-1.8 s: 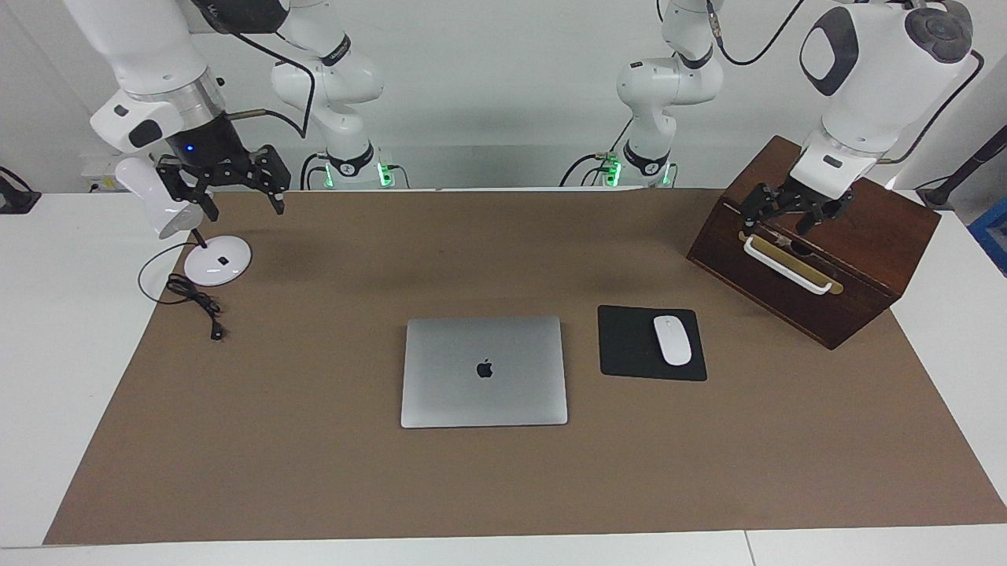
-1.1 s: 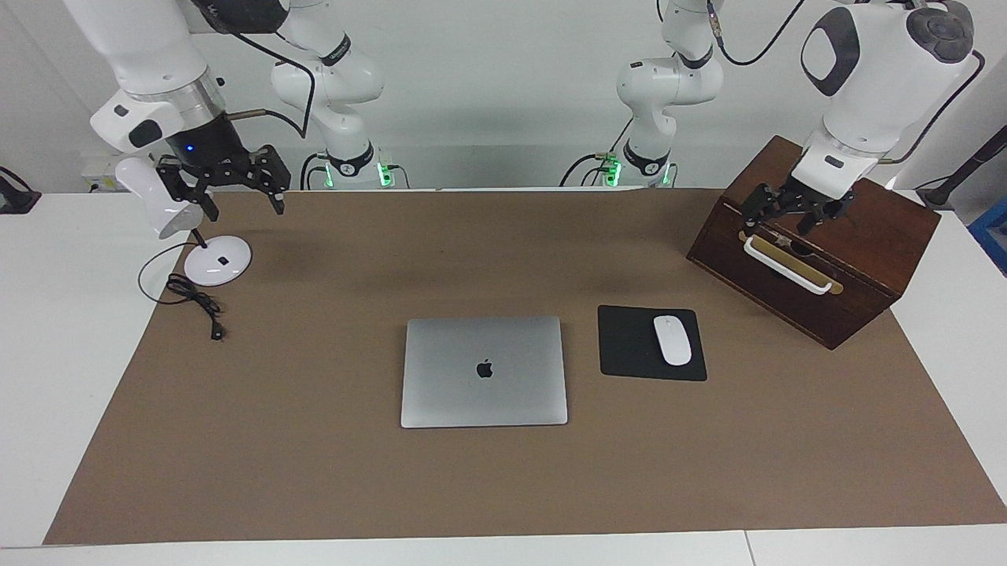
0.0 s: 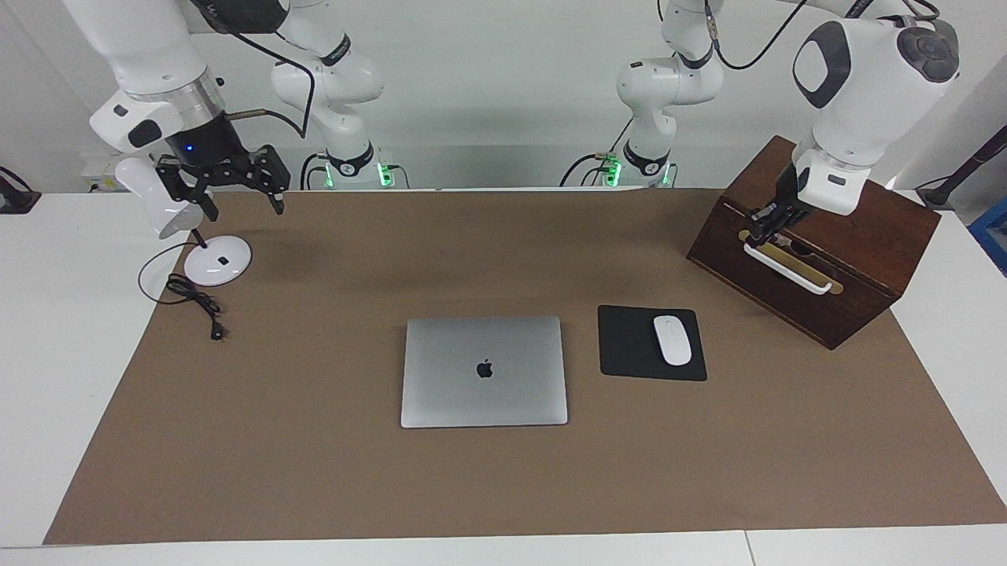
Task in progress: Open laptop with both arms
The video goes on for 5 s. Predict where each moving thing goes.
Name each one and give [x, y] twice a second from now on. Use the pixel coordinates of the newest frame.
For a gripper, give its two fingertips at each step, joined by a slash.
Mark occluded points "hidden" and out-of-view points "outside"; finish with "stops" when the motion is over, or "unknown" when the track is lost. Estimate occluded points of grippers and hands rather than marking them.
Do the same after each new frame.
robot's left gripper: [752, 243]/[761, 240] [735, 245]/[735, 245] [708, 254]/[709, 254] [684, 266]/[684, 266] [653, 289]/[653, 288] [627, 305]/[627, 304] [606, 323]/[606, 322] [587, 327]/[586, 326] [574, 326]/[573, 325] [561, 323]/[561, 323] [557, 326]/[557, 325]
robot's right gripper: [217, 216]/[278, 211] [215, 217]/[277, 211] [215, 217]/[276, 211] [235, 216]/[296, 209] [289, 209]/[348, 195] [314, 222]/[364, 200] [354, 227]/[390, 205] [397, 232]/[419, 212] [421, 240]/[437, 221] [434, 251]/[448, 229] [445, 268]/[461, 246]

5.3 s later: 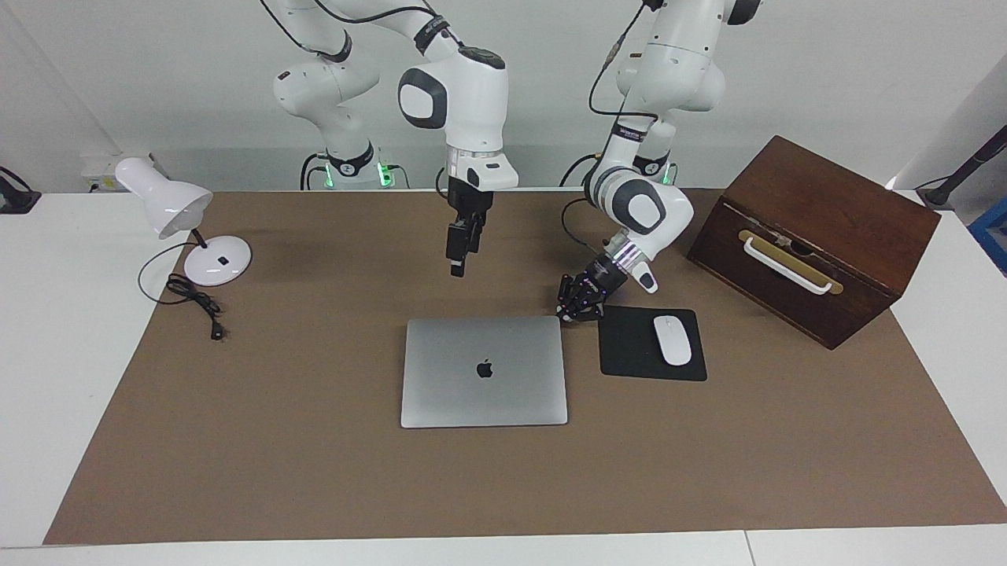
robot's right gripper: [458, 276]/[472, 254] [464, 292]/[476, 271] [466, 306]/[477, 287] [473, 316]/[482, 298] [477, 323]/[486, 306] [471, 330]/[481, 313] [468, 332]/[478, 315] [465, 338]/[475, 321] [472, 337]/[483, 321] [477, 338]/[488, 322] [480, 344]/[489, 329]

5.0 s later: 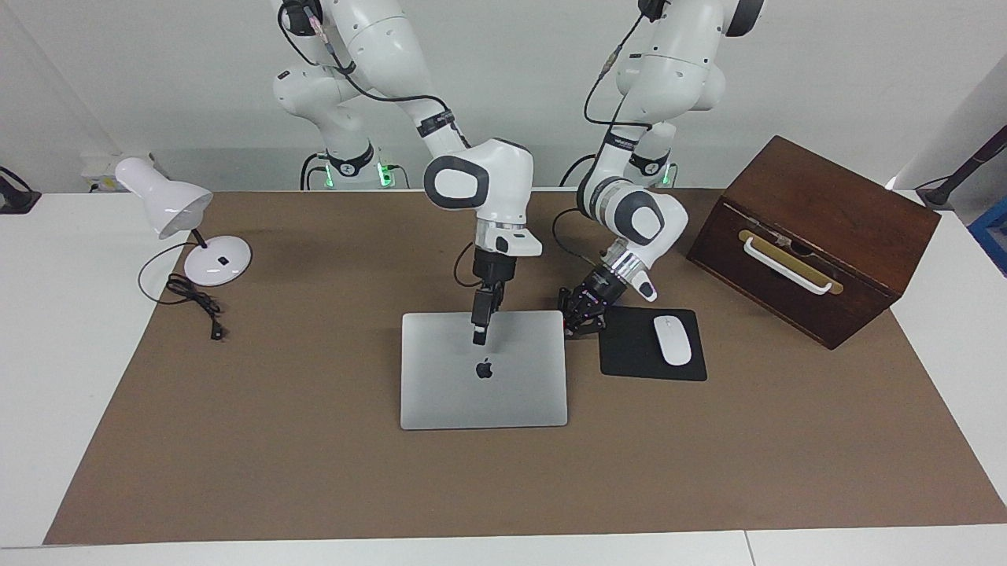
robot's right gripper: [480, 343]/[489, 328] [477, 350]/[488, 336] [476, 353]/[488, 339] [477, 353]/[488, 339] [477, 355]/[488, 342] [478, 358]/[487, 345] [468, 364]/[477, 351] [466, 367]/[474, 354] [450, 380]/[459, 366] [448, 383]/[457, 369] [448, 389]/[457, 375]

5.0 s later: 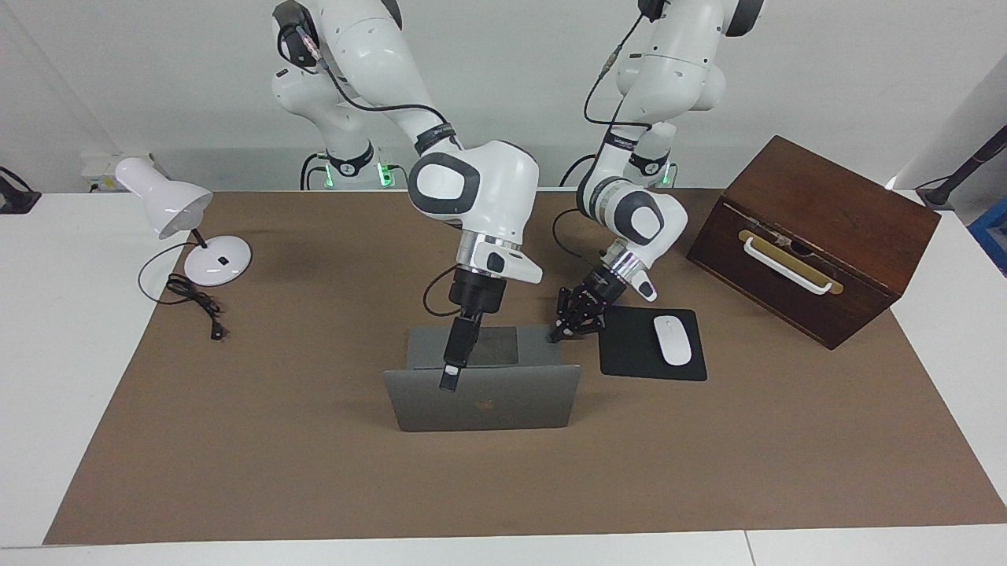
robot's left gripper: [556, 342]/[555, 342] [556, 342]/[555, 342] [556, 342]/[555, 342] [556, 342]/[555, 342] [555, 346]/[555, 346] [561, 358]/[560, 358] [568, 361]/[568, 360] [599, 371]/[599, 371] [665, 389]/[665, 388] [710, 396]/[710, 396] [753, 384]/[753, 383]
robot's right gripper: [447, 389]/[456, 374] [450, 394]/[458, 379] [438, 393]/[455, 376] [408, 363]/[441, 343] [396, 326]/[437, 306] [341, 289]/[397, 271] [325, 259]/[386, 245] [306, 241]/[371, 230] [267, 228]/[335, 219] [247, 219]/[312, 213] [236, 220]/[299, 216]

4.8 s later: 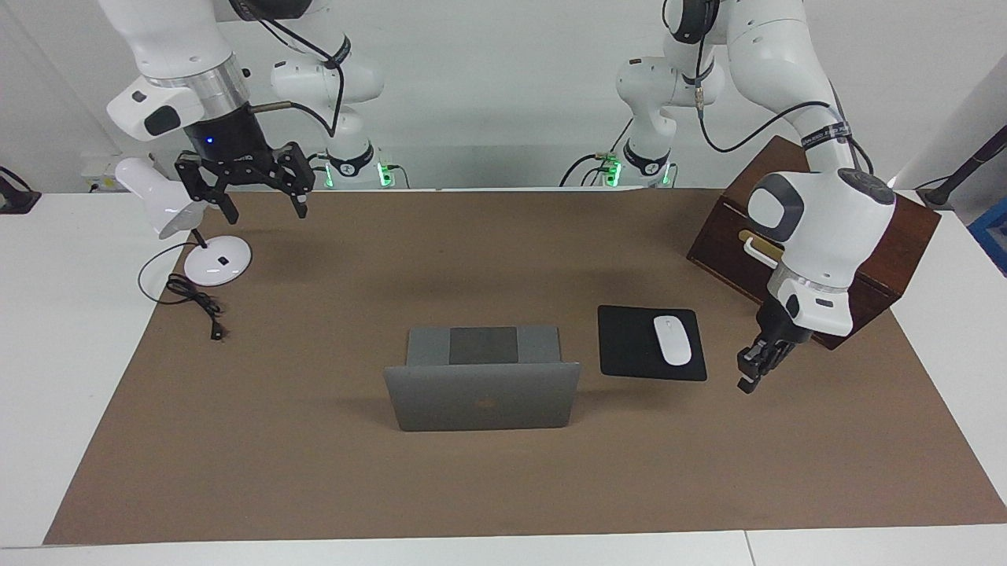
robot's left gripper: [748, 388]/[748, 388] [760, 361]/[760, 361] [755, 298]/[755, 297] [758, 239]/[759, 239] [761, 232]/[776, 225] [758, 231]/[799, 219] [752, 226]/[794, 217] [759, 233]/[801, 223] [753, 235]/[795, 226] [755, 236]/[798, 227] [766, 231]/[812, 224]
robot's right gripper: [237, 219]/[300, 215] [239, 226]/[299, 223] [227, 233]/[284, 232] [219, 230]/[279, 229] [221, 229]/[280, 227] [220, 214]/[279, 213] stops

